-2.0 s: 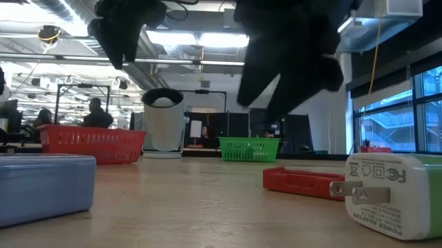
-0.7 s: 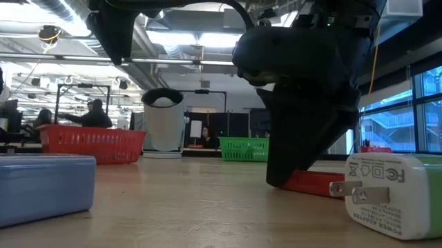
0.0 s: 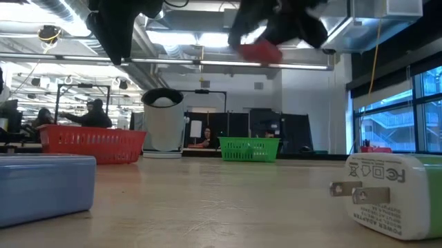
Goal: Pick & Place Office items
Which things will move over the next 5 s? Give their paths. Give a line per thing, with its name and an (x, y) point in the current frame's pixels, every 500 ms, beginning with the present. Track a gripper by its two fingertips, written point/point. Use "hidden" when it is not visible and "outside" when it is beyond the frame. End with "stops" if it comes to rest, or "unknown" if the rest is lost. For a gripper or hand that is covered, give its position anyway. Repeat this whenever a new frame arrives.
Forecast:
flat red plastic holder: (259, 53) hidden (247, 3) (253, 87) (255, 129) (254, 141) (253, 153) stops
robot's left gripper: (118, 65)/(126, 59) (129, 65)/(138, 62) (139, 59)/(148, 61) (138, 60)/(147, 61) (140, 57)/(151, 60) (141, 60)/(153, 63) (141, 60)/(153, 63) (143, 58)/(153, 62) (135, 64)/(147, 65) (129, 61)/(145, 58) (125, 57)/(143, 52)
robot's right gripper: (229, 48)/(244, 59) outside outside (239, 91)/(248, 91) (246, 132)/(254, 131) (243, 134)/(256, 133) (274, 110)/(288, 110) (318, 84)/(331, 88) (408, 108)/(378, 114) (441, 94)/(390, 122) outside/(413, 142)

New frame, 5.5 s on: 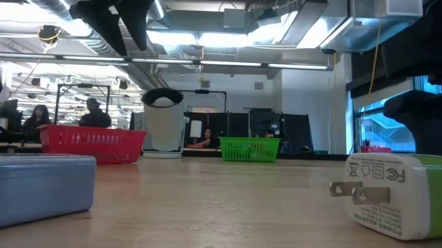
red USB charger block: hidden hidden (365, 109) (260, 33) (253, 45) (248, 52) (249, 43) (245, 29) (235, 36) (190, 71) (146, 105)
robot's left gripper: (125, 56)/(143, 52) (127, 56)/(145, 51) (127, 55)/(146, 51) (147, 46)/(160, 45) (184, 27)/(177, 36) (237, 17)/(224, 26) (253, 25)/(241, 35) (250, 27)/(242, 32) (247, 29)/(240, 32) (155, 92)/(148, 89) (96, 131)/(90, 132)
robot's right gripper: outside/(437, 190) outside (339, 131)/(343, 139) outside/(251, 22) (246, 32)/(253, 58) (244, 44)/(253, 69) (249, 30)/(255, 59) (246, 15)/(248, 46) (247, 8)/(249, 49) (291, 20)/(290, 71) (288, 62)/(293, 100)

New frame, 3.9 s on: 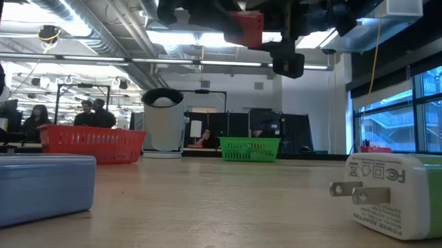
red USB charger block: (244, 29) (199, 64) (155, 98) (110, 133) (110, 135) stops
pink charger: hidden hidden hidden hidden hidden hidden hidden hidden hidden (338, 118) (246, 47)
robot's left gripper: (248, 29)/(241, 32) (183, 79)/(176, 77) (97, 129)/(91, 129) (109, 120)/(103, 120) (129, 93)/(126, 92) (133, 91)/(130, 91) (136, 90)/(134, 91) (139, 90)/(137, 91) (139, 90)/(137, 91) (142, 90)/(141, 91) (140, 90)/(140, 90)
robot's right gripper: (247, 11)/(249, 47) (282, 11)/(280, 62) (291, 57)/(296, 97) (272, 61)/(277, 96) (404, 106)/(414, 127) outside outside outside outside (322, 119)/(330, 119) (234, 43)/(247, 48)

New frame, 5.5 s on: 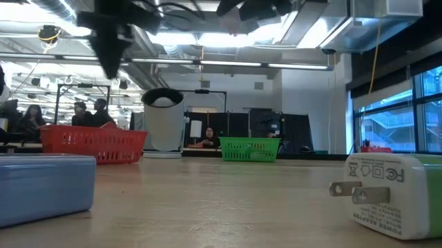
pink charger: (233, 22) hidden hidden hidden hidden hidden hidden hidden hidden hidden (126, 58)
robot's left gripper: (116, 79)/(112, 81) (142, 27)/(143, 22) outside outside outside outside outside outside outside outside (114, 61)/(116, 59)
robot's right gripper: (220, 16)/(233, 23) (210, 14)/(221, 23) outside/(203, 4) outside outside outside outside outside outside outside outside

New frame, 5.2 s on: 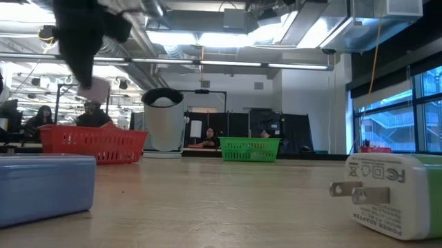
pink charger: (94, 90) (82, 113) hidden hidden hidden hidden hidden hidden hidden hidden hidden
blue-grey USB charger block: (43, 189) (43, 189) (43, 189) (43, 189) (43, 189) (43, 189) (38, 182) (26, 166) (60, 128) (125, 75) (191, 23)
robot's left gripper: (88, 89)/(90, 88) (75, 113)/(76, 114) (82, 108)/(82, 107) (137, 82)/(143, 72) (114, 79)/(115, 37) (29, 129)/(30, 80) (1, 167)/(21, 149) (21, 191)/(51, 194) (8, 193)/(31, 197) (37, 178)/(50, 177) (245, 42)/(257, 30)
robot's right gripper: outside outside outside/(259, 11) (244, 2)/(254, 31) outside outside outside outside outside outside outside

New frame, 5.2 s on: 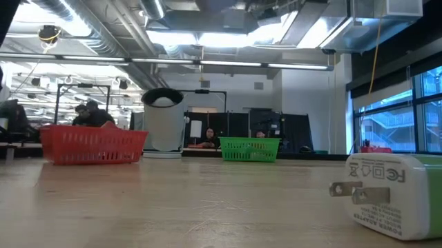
blue-grey USB charger block: (217, 1) (172, 15) (132, 34) (108, 75) (84, 117) (81, 126) stops
green and white power adapter: (396, 196) (396, 196) (396, 196) (396, 196) (396, 196) (396, 196) (396, 196) (396, 196) (396, 196) (394, 195) (385, 191)
robot's left gripper: (230, 10)/(237, 1) outside (147, 53)/(151, 50) (109, 116)/(114, 115) (104, 119)/(111, 120) (139, 84)/(146, 80) (155, 75)/(165, 64) (150, 70)/(161, 55) (147, 62)/(159, 47) stops
robot's right gripper: outside outside outside outside/(276, 10) outside/(276, 12) outside/(276, 13) outside/(276, 9) outside/(277, 29) outside/(318, 120) outside/(339, 175) (386, 175)/(345, 172)

